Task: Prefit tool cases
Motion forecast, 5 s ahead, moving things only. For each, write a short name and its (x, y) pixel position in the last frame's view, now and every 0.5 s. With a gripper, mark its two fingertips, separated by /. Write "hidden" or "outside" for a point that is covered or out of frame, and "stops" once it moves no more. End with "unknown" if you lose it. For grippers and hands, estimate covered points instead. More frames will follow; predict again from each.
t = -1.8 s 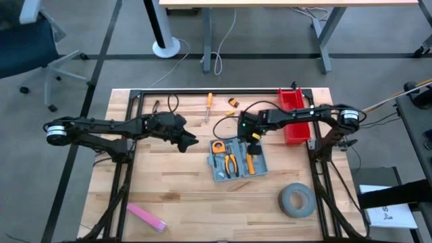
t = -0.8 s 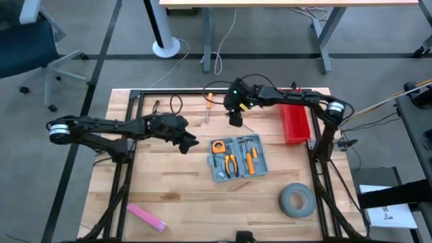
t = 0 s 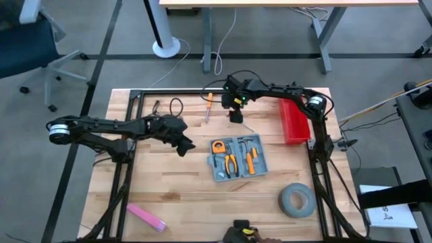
robot's right gripper: (229, 116)/(229, 107) (228, 117)/(228, 109) (228, 115)/(229, 108) (233, 125)/(233, 119) (227, 121)/(227, 115) (229, 116)/(232, 109) (228, 122)/(230, 111) (227, 133)/(227, 124) (229, 132)/(228, 122) (228, 138)/(225, 128) (225, 141)/(222, 131)

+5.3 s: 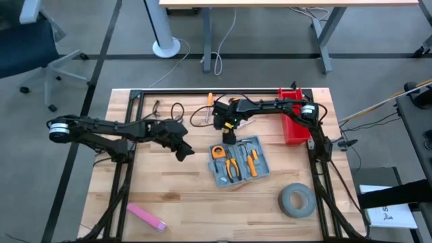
robot's right gripper: (225, 137)/(225, 126) (223, 137)/(226, 126) (227, 137)/(228, 125) (226, 139)/(227, 127) (225, 139)/(226, 128) (226, 137)/(227, 129) (226, 136)/(227, 129) (228, 136)/(228, 131) (228, 136)/(228, 136) (230, 132)/(230, 132) (232, 138)/(230, 132)

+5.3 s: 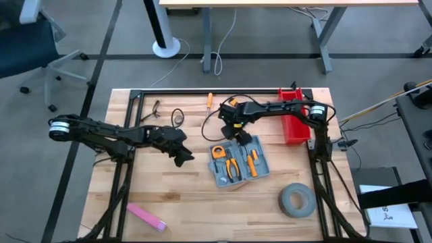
robot's right gripper: (234, 137)/(229, 130) (231, 136)/(226, 130) (230, 136)/(226, 130) (227, 136)/(223, 129) (221, 131)/(218, 123) (226, 137)/(222, 130) (230, 135)/(226, 128) (229, 136)/(226, 129) (229, 140)/(227, 133) (228, 139)/(226, 133) (225, 139)/(223, 132)

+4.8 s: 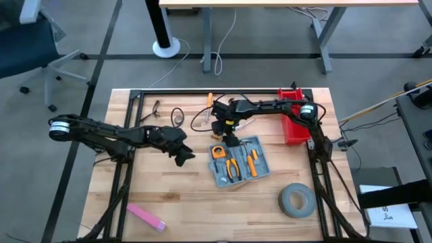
small orange bit holder: (217, 137) (215, 136) (215, 137) (215, 137) (215, 138) (218, 138) (221, 138) (221, 138) (222, 141) (223, 143) (223, 144)

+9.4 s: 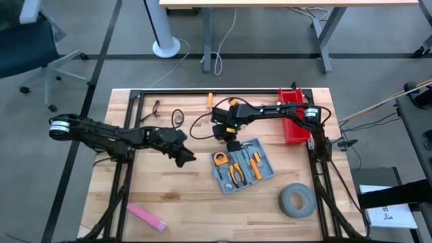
robot's left gripper: (193, 155)/(196, 159) (193, 156)/(196, 161) (193, 156)/(196, 161) (193, 156)/(195, 161) (193, 156)/(195, 161) (193, 156)/(195, 161) (193, 157)/(195, 162) (193, 157)/(195, 162) (197, 138)/(200, 144) (197, 132)/(200, 138) (197, 132)/(201, 138)
robot's right gripper: (224, 140)/(224, 139) (223, 145)/(222, 136) (223, 146)/(222, 137) (223, 144)/(223, 139) (224, 143)/(223, 140) (228, 141)/(228, 139) (237, 142)/(237, 140) (250, 153)/(250, 151) (255, 169)/(256, 167) (257, 172)/(258, 171) (261, 171)/(264, 169)

